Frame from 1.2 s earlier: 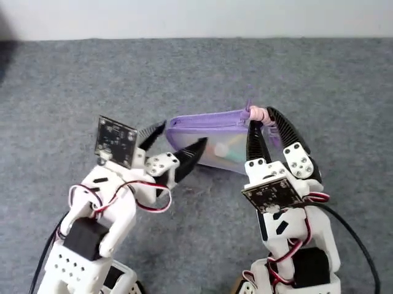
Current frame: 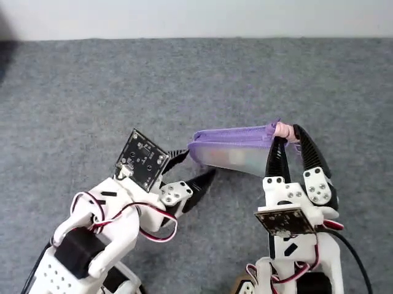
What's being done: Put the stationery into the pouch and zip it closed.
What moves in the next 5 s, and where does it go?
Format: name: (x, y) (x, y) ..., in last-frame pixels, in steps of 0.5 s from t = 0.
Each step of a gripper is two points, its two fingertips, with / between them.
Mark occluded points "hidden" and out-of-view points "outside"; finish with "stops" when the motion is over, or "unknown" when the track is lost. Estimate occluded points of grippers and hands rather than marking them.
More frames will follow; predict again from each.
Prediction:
translucent purple zipper pouch: (246, 152) (245, 151) (245, 150) (251, 148) (257, 143) (257, 146) (248, 144) (236, 151) (225, 158) (227, 155) (238, 145)
left gripper: (190, 149)/(217, 169) (187, 139)/(221, 160) (193, 137)/(226, 157) (207, 145)/(233, 163) (221, 153)/(231, 161) (222, 151)/(247, 174) (223, 153)/(230, 157) (211, 158)/(219, 161) (199, 162)/(207, 166) (166, 162)/(183, 163) (119, 158)/(151, 154)
right gripper: (279, 135)/(295, 125) (277, 135)/(292, 125) (272, 136)/(287, 126) (272, 136)/(286, 126) (271, 135)/(285, 126) (269, 136)/(283, 126) (269, 136)/(283, 126) (280, 134)/(295, 124) (292, 132)/(308, 121) (294, 138)/(310, 129) (290, 149)/(305, 143)

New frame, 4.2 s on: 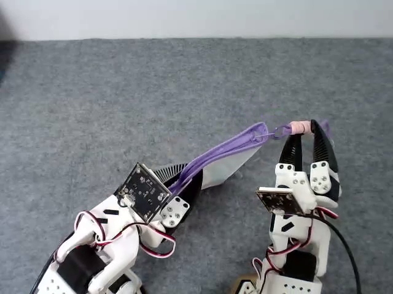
translucent purple zipper pouch: (220, 161) (232, 151) (243, 141) (255, 131) (251, 138) (247, 145) (244, 150) stops
green and white glue stick: hidden hidden hidden (236, 143) (234, 146) (232, 150) (230, 153) stops
orange-capped marker: hidden hidden hidden (231, 134) (229, 137) (227, 140) stops
pale yellow pen: hidden hidden hidden (239, 141) (236, 144) (233, 147) (230, 149) stops
left gripper: (195, 164)/(202, 168) (148, 160)/(170, 159) (100, 157)/(138, 151) (53, 153)/(106, 143) (73, 156)/(108, 149) (93, 159)/(110, 156) (110, 161)/(114, 161) (115, 186)/(120, 185) (112, 202)/(118, 201) (106, 203)/(111, 201) (101, 204)/(107, 202)
right gripper: (297, 131)/(313, 120) (292, 142)/(308, 134) (288, 153)/(303, 149) (284, 164)/(298, 163) (285, 171)/(298, 168) (286, 179)/(299, 173) (286, 186)/(299, 179) (285, 196)/(296, 193) (287, 202)/(295, 200) stops

